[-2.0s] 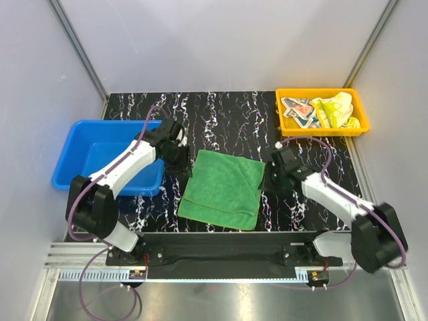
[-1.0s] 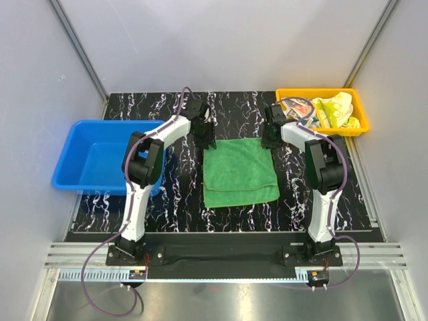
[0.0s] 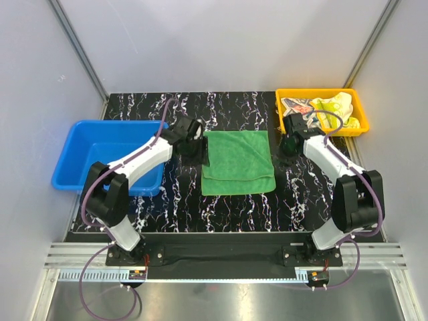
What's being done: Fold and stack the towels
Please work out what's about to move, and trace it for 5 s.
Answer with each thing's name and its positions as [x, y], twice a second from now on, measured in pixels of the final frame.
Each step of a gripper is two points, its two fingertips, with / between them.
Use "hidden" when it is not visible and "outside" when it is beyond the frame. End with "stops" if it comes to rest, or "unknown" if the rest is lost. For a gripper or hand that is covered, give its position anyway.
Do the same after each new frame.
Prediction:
green towel: [237, 163] [237, 163] [237, 163] [237, 163] [237, 163] [237, 163] [237, 161] [237, 169] [238, 172] [239, 175] [240, 176]
robot's left gripper: [198, 165]/[209, 164] [198, 182]/[210, 179] [200, 179]/[212, 175] [201, 180]/[210, 176] [205, 176]/[208, 175] [206, 176]/[206, 176] [205, 167]/[205, 167] [202, 186]/[202, 186] [207, 181]/[207, 181] [205, 200]/[205, 200] [210, 195]/[210, 195]
robot's right gripper: [275, 162]/[279, 164] [272, 173]/[275, 175] [271, 172]/[274, 175] [271, 175]/[275, 179] [272, 175]/[272, 175] [271, 174]/[271, 174] [273, 165]/[273, 165] [272, 186]/[272, 186] [276, 173]/[276, 173] [278, 198]/[278, 198] [280, 190]/[280, 190]

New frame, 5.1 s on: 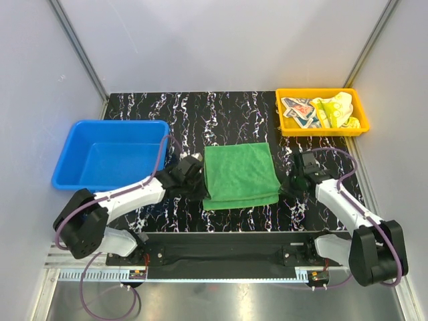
green towel: [240, 176] [239, 183] [238, 185] [238, 187] [237, 189] [237, 189] [237, 189] [239, 186] [241, 184] stops
robot's left gripper: [210, 197]/[210, 197] [206, 211]/[206, 211] [208, 202]/[208, 202] [205, 218]/[205, 218] [207, 210]/[212, 210] [205, 217]/[211, 216] [203, 165]/[213, 165] [201, 164]/[209, 164] [195, 157]/[203, 157] [202, 143]/[211, 144] [199, 148]/[209, 151]
robot's right gripper: [280, 192]/[280, 192] [280, 203]/[280, 203] [281, 194]/[281, 194] [280, 206]/[280, 206] [278, 194]/[280, 195] [276, 206]/[278, 207] [264, 165]/[270, 167] [256, 159]/[260, 159] [261, 155]/[266, 156] [261, 152]/[268, 151] [263, 148]/[269, 146]

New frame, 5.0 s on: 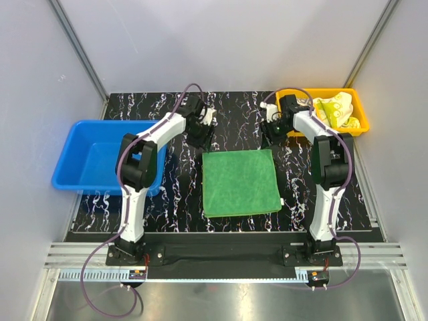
green towel: [241, 183] [241, 183] [241, 183] [240, 181] [238, 176] [237, 174] [237, 175] [238, 180] stops
robot's left gripper: [199, 148]/[209, 151] [200, 151]/[209, 154] [205, 151]/[208, 152] [208, 149]/[208, 149] [204, 143]/[204, 143] [200, 136]/[200, 136] [201, 152]/[201, 152] [200, 170]/[200, 170] [202, 178]/[202, 178] [202, 186]/[203, 187] [204, 186]/[207, 188]
robot's right gripper: [263, 148]/[269, 146] [266, 151]/[271, 149] [268, 151]/[272, 150] [270, 151]/[270, 151] [269, 145]/[269, 145] [273, 139]/[273, 139] [275, 153]/[275, 153] [273, 168]/[273, 168] [276, 173]/[276, 173] [275, 177]/[276, 176] [271, 175]/[274, 173]

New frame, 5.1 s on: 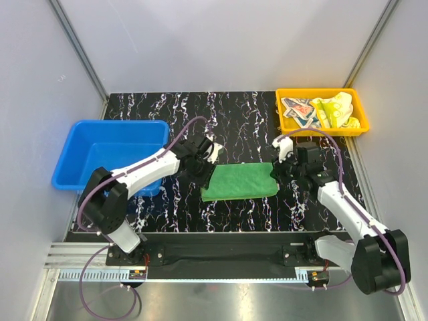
green towel: [239, 181] [239, 182] [239, 182] [239, 182] [239, 182] [239, 182] [227, 183] [211, 180] [180, 168] [162, 162] [146, 166]
robot's left gripper: [204, 186]/[208, 188] [202, 198]/[205, 199] [193, 183]/[204, 183] [195, 185]/[206, 184] [198, 185]/[206, 184] [206, 185]/[207, 184] [193, 182]/[193, 182] [180, 171]/[180, 171] [155, 151]/[155, 151] [128, 153]/[128, 153] [111, 161]/[111, 161]
robot's right gripper: [271, 174]/[274, 172] [272, 180]/[272, 180] [274, 182]/[274, 182] [271, 191]/[271, 191] [271, 183]/[271, 183] [271, 181]/[271, 181] [272, 179]/[272, 179] [271, 179]/[271, 179] [271, 178]/[271, 178] [269, 174]/[269, 174] [268, 175]/[268, 175]

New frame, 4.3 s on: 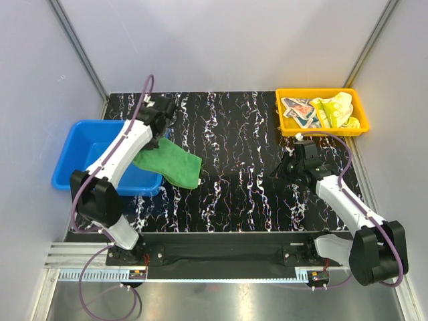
green towel: [169, 161] [152, 164] [136, 168] [128, 169] stops
robot's left gripper: [138, 148]/[138, 148] [116, 163]/[116, 163] [109, 162]/[109, 162] [101, 165]/[101, 165] [88, 151]/[104, 150] [118, 137]/[141, 132] [145, 137]/[164, 133] [183, 141]/[199, 143] [130, 133]/[141, 128] [124, 162]/[125, 162] [136, 159]/[136, 159]
robot's right gripper: [271, 176]/[271, 176] [268, 172]/[268, 172] [269, 176]/[269, 176] [270, 176]/[270, 176] [263, 159]/[278, 165] [266, 134]/[286, 141] [288, 112]/[309, 120] [316, 111]/[333, 120] [317, 113]/[332, 123] [307, 107]/[319, 118] [305, 107]/[317, 118]

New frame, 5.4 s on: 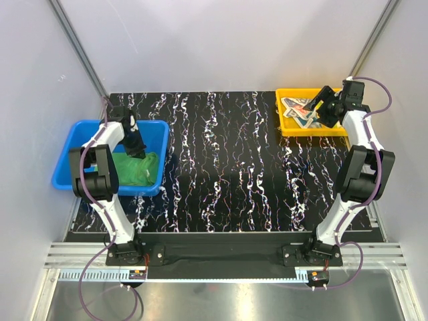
yellow patterned towel: [336, 112] [336, 112] [336, 112] [336, 112] [336, 112] [336, 112] [335, 111] [303, 133] [263, 160] [237, 178] [237, 178]
robot's left gripper: [145, 158]/[145, 158] [155, 155]/[155, 155] [126, 162]/[126, 162] [108, 167]/[109, 167] [117, 150]/[121, 148] [159, 139]/[165, 138] [165, 137]/[172, 136] [171, 132]/[180, 131] [176, 150]/[185, 150] [185, 171]/[195, 171] [178, 172]/[187, 171]
robot's right gripper: [304, 109]/[316, 119] [304, 109]/[316, 119] [304, 108]/[316, 119] [304, 108]/[317, 119] [313, 104]/[328, 115] [323, 112]/[334, 118] [335, 101]/[335, 101] [302, 72]/[302, 72] [265, 182]/[268, 184] [247, 148]/[257, 151] [200, 140]/[208, 137]

